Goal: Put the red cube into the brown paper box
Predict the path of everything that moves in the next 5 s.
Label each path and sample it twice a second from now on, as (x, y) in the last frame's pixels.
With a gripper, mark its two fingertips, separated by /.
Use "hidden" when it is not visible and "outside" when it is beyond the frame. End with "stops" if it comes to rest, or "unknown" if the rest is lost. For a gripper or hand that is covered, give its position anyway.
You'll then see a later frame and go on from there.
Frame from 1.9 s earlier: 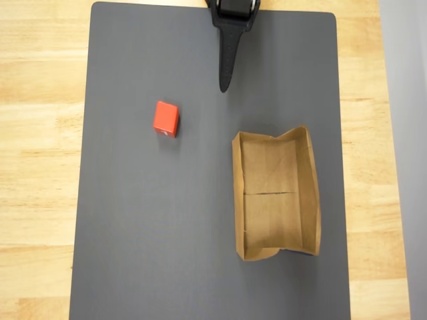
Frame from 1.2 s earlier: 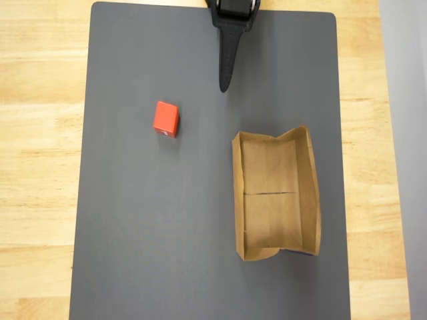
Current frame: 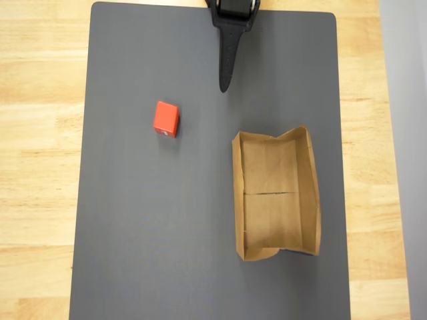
black robot gripper: (223, 91)/(223, 88) (223, 91)/(223, 88) (224, 93)/(223, 90) (224, 96)/(223, 95) (222, 94)/(222, 95) (187, 107)/(187, 105) (150, 107)/(153, 104) (145, 133)/(160, 106) (155, 139)/(167, 105) (155, 146)/(167, 109) (161, 143)/(169, 110)

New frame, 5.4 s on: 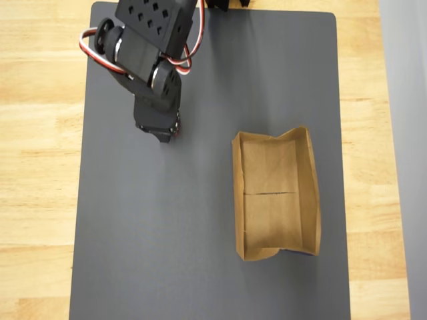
red cube: (167, 119) (166, 123) (155, 137) (153, 140) (171, 143) (232, 143) (262, 185) (278, 181) (276, 182) (274, 228) (274, 228)
black robot gripper: (165, 141)/(170, 111) (164, 145)/(168, 117) (153, 157)/(158, 129) (153, 161)/(155, 130) (173, 165)/(173, 136) (238, 164)/(231, 139) (270, 205)/(259, 175) (286, 201)/(274, 171) (284, 201)/(272, 171) (297, 217)/(273, 168) (262, 164)/(251, 142)

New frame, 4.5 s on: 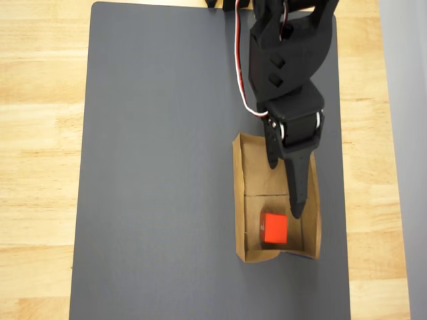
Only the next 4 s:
black robot gripper: (297, 217)/(273, 168) (262, 164)/(251, 142) (233, 117)/(231, 116) (224, 95)/(222, 95) (224, 96)/(224, 94) (225, 95)/(225, 91) stops

